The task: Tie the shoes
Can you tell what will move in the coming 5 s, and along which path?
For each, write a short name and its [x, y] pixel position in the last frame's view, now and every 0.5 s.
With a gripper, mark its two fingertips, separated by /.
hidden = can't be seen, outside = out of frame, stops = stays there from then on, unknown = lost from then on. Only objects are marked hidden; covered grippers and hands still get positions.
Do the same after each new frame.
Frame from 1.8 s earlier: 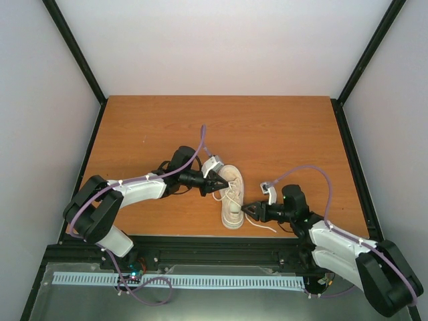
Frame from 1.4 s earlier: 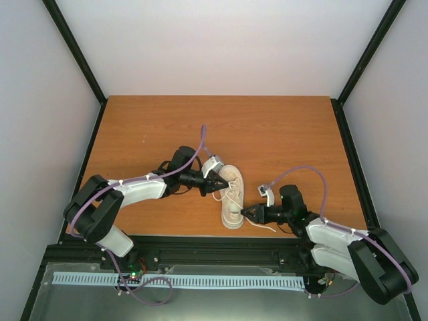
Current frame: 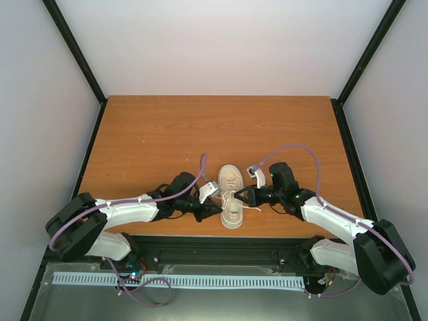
robot's left gripper: [221, 210]/[222, 211] [211, 197]/[219, 206] [215, 188]/[220, 189] [221, 190]/[225, 191] [223, 191]/[226, 192] [223, 194]/[225, 194] [225, 190]/[226, 190] [228, 190]/[228, 190] [226, 191]/[226, 191] [227, 193]/[229, 194] [216, 182]/[223, 184]

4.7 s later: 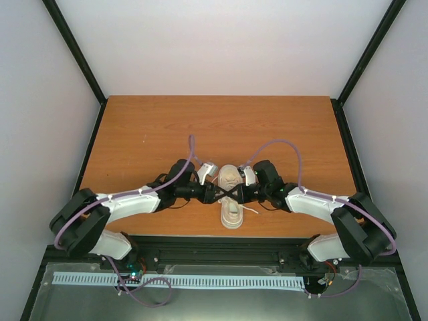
robot's left gripper: [220, 189]/[227, 193] [218, 185]/[224, 186] [222, 186]/[226, 188] [223, 190]/[227, 190] [227, 191]/[228, 191] [229, 189]/[229, 189] [228, 188]/[229, 188] [228, 188]/[228, 188] [221, 189]/[221, 189] [213, 185]/[213, 185] [208, 184]/[208, 184]
robot's right gripper: [228, 194]/[228, 194] [228, 194]/[228, 194] [228, 194]/[228, 194] [228, 194]/[228, 194] [229, 194]/[229, 194] [230, 191]/[241, 188] [214, 199]/[226, 193] [221, 195]/[226, 193] [232, 187]/[232, 187] [244, 186]/[244, 186] [247, 187]/[247, 187]

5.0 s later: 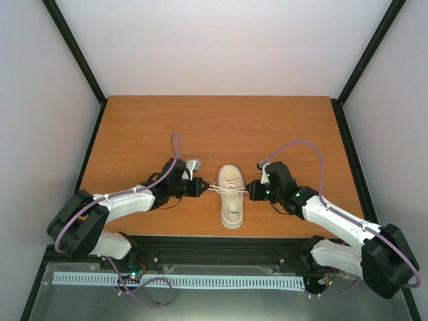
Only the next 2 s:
robot's left gripper: [207, 185]/[207, 185] [204, 189]/[204, 189] [203, 189]/[203, 189] [198, 171]/[216, 175] [138, 147]/[156, 139]
robot's right gripper: [247, 187]/[247, 187] [249, 192]/[250, 192] [250, 193]/[250, 193] [240, 180]/[259, 178] [280, 147]/[300, 154]

